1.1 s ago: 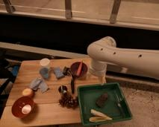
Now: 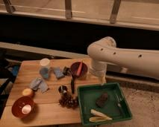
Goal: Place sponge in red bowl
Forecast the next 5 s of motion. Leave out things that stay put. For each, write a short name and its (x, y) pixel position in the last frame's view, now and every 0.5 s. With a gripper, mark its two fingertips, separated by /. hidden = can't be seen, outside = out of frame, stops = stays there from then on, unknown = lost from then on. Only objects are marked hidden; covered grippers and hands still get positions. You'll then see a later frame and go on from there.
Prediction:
robot's right gripper: (89, 78)/(105, 83) (89, 78)/(105, 83) (89, 78)/(105, 83) (87, 77)/(103, 81) (71, 73)/(87, 75) (70, 72)/(85, 75) (67, 71)/(81, 71) (60, 69)/(73, 70) (58, 69)/(72, 71) (57, 71)/(70, 73) (56, 72)/(68, 74)

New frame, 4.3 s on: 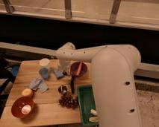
blue sponge: (59, 73) (59, 73) (59, 73) (58, 73) (56, 73) (55, 73) (57, 71) (57, 75) (48, 86) (43, 92) (36, 97)
robot's right gripper: (58, 70)/(71, 72) (57, 71)/(69, 74) (56, 73)/(68, 76) (59, 74)/(68, 76) (62, 74)/(63, 75) (62, 74)/(63, 74) (62, 70)/(63, 70) (64, 73)/(65, 73) (57, 82)/(58, 82) (50, 87)/(52, 87) (44, 91)/(46, 91)

